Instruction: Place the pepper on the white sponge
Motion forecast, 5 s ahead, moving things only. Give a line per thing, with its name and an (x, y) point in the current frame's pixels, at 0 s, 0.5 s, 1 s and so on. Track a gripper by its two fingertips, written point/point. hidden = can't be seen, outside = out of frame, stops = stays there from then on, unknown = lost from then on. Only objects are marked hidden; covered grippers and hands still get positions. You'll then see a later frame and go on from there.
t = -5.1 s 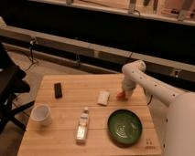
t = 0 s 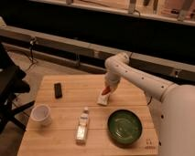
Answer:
robot's right gripper: (110, 91)/(109, 90) (109, 91)/(109, 90) (109, 91)/(109, 91) (109, 91)/(109, 91) (110, 92)/(109, 91) (110, 92)/(109, 91) (110, 92)/(109, 91) (110, 92)/(109, 91) (110, 92)/(109, 92) (109, 93)/(109, 92) (108, 95)/(107, 94)

